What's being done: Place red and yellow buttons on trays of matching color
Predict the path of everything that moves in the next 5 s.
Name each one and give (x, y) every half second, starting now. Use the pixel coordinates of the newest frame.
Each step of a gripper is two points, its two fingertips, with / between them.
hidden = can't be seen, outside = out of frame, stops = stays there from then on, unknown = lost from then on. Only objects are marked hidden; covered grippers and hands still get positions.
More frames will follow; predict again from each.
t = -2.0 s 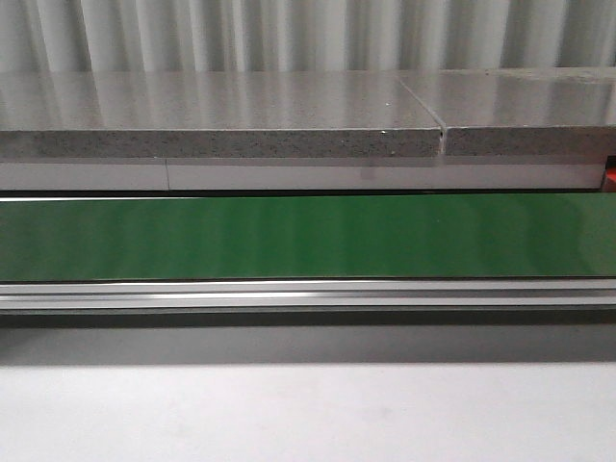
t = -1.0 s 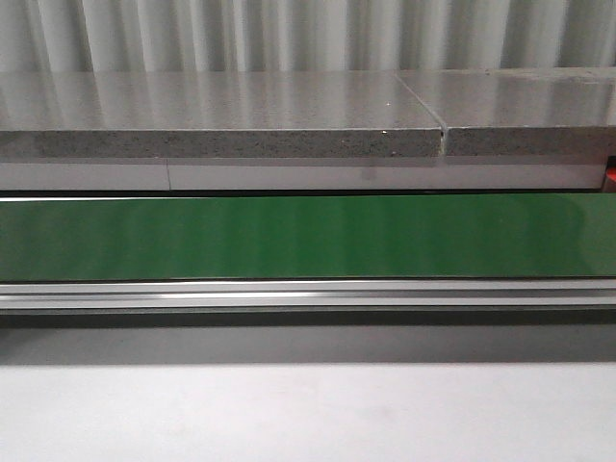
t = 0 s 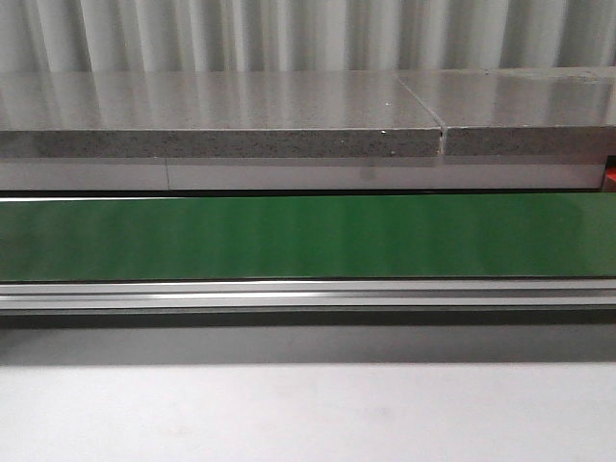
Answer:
red push button: hidden hidden hidden hidden (2, 241) (7, 211) (31, 202) (64, 202) (99, 202) (134, 201) (165, 201)

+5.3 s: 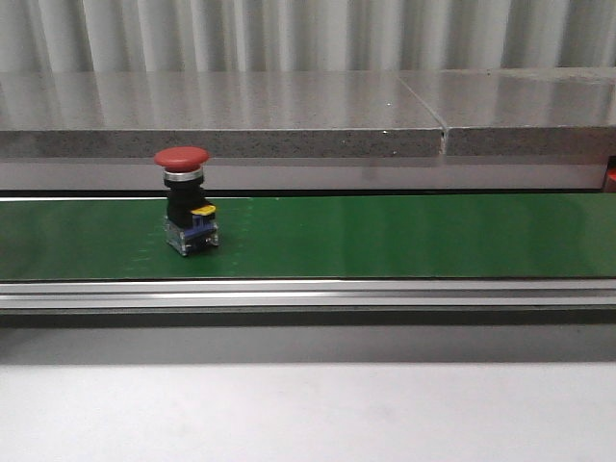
red push button: (187, 200) (223, 200) (258, 199) (294, 199) (325, 199) (360, 199) (395, 198) (429, 197) (466, 197) (500, 197) (532, 148)
yellow push button: hidden hidden hidden (4, 209) (19, 204) (52, 204) (86, 203) (119, 203) (156, 203) (190, 202) (226, 202)
robot's right gripper: outside outside outside outside outside outside outside outside (531, 132)/(594, 127) (493, 173)/(536, 167) (512, 138)/(549, 134)

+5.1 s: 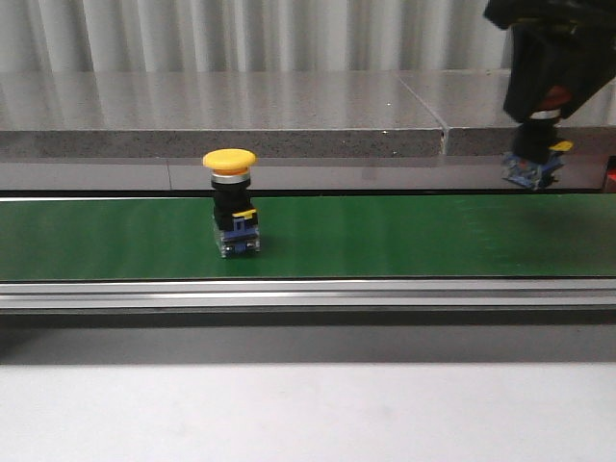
yellow push button: (233, 202) (269, 201) (304, 201) (339, 200) (373, 200) (408, 200) (445, 200) (482, 199) (518, 199) (545, 200) (590, 175)
robot's right gripper: (536, 116)/(573, 113) outside outside outside outside outside outside outside (580, 158)/outside (517, 195)/(571, 191) (562, 167)/(600, 166)

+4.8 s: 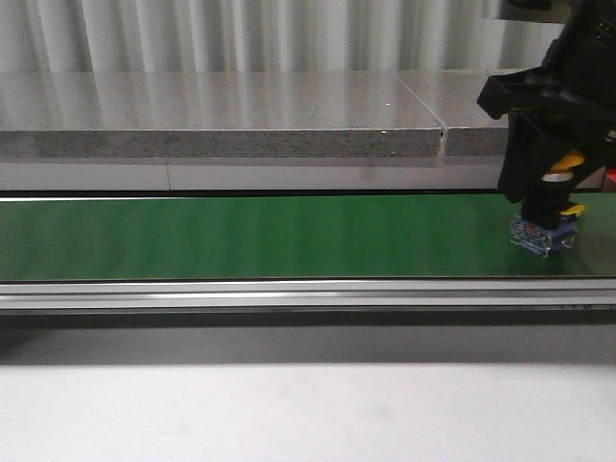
yellow push button: (551, 200) (609, 162) hidden hidden hidden hidden hidden hidden hidden hidden hidden
robot's right gripper: (527, 195)/(563, 192) outside outside outside outside outside (495, 66)/outside outside stops

